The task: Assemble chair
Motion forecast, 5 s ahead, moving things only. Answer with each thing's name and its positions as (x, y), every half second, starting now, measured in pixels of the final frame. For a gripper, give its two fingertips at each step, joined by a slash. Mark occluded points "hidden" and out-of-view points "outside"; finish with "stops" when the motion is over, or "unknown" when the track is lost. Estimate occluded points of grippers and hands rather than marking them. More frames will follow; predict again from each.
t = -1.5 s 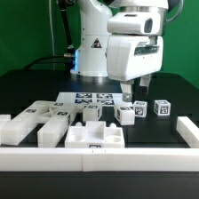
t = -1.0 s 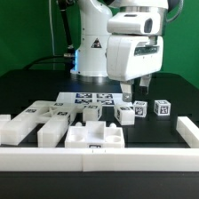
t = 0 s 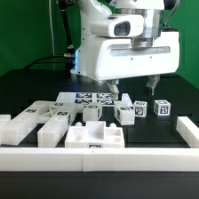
white chair seat: (95, 137) (95, 137) (95, 137) (95, 137) (95, 137) (95, 137) (91, 137) (90, 137) (95, 137) (122, 139) (146, 140)
gripper: (119, 100)/(145, 96) (102, 108)/(134, 107) (101, 111)/(135, 111) (95, 123)/(130, 123) (94, 127)/(130, 126) (95, 137)/(130, 137) (104, 141)/(124, 140) (113, 141)/(115, 141) (114, 141)/(116, 141) (138, 141)/(140, 141) (163, 142)/(165, 142)

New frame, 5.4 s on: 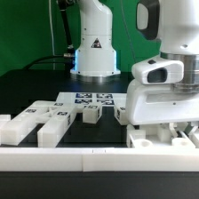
gripper: (179, 143)/(181, 142) (181, 142)/(182, 142) (161, 141)/(183, 140) (144, 121)/(179, 120) (130, 113)/(164, 111) (126, 110)/(159, 109) (116, 110)/(147, 109) (107, 110)/(138, 109) (108, 110)/(138, 108) (110, 113)/(139, 112) (111, 116)/(139, 116)

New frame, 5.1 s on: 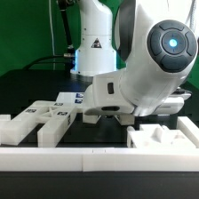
white chair leg: (124, 113) (124, 113) (130, 106) (134, 104) (138, 95) (140, 100) (151, 87) (158, 90) (167, 93) (172, 97) (174, 101)
gripper: (111, 116)/(139, 116) (119, 116)/(132, 116) (123, 113)/(136, 112) (128, 105)/(142, 104) (131, 102)/(145, 101) (133, 97)/(148, 97) (141, 82)/(157, 82) (147, 83)/(163, 82) (163, 86)/(180, 86) (164, 87)/(181, 87) (166, 93)/(183, 93)

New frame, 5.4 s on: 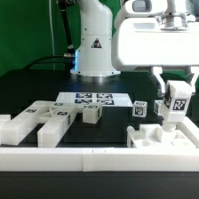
white chair leg: (176, 104) (191, 114) (185, 114) (186, 113) (187, 114) (188, 117) (188, 118) (188, 119) (188, 123) stops
gripper: (168, 95)/(184, 95) (183, 104)/outside (179, 105)/(195, 104) (181, 106)/(197, 104) (180, 103)/(197, 101) (178, 107)/(195, 106) (182, 108)/(197, 106) (180, 108)/(195, 106) (180, 113)/(195, 111) (180, 113)/(196, 112) (179, 114)/(197, 112)

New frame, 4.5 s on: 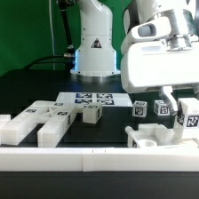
gripper: (180, 113)/(196, 112) (179, 114)/(197, 112) (170, 116)/outside (165, 114)/outside (166, 108)/outside (164, 111)/(197, 106) (168, 109)/outside (168, 112)/outside (166, 112)/outside (168, 114)/outside (177, 113)/(195, 111)

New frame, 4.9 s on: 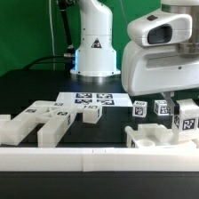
white chair seat: (160, 139) (164, 138) (166, 138) (168, 140) stops
white chair leg: (186, 124) (187, 123) (188, 123) (189, 124) (190, 125) (192, 125) stops
gripper: (176, 113)/(196, 111) (176, 113)/(194, 111) (181, 112)/outside (182, 111)/(197, 114) (186, 110)/(197, 115) (191, 110)/(197, 115) (187, 108)/outside (178, 109)/outside (173, 113)/outside (176, 115)/outside (186, 114)/outside

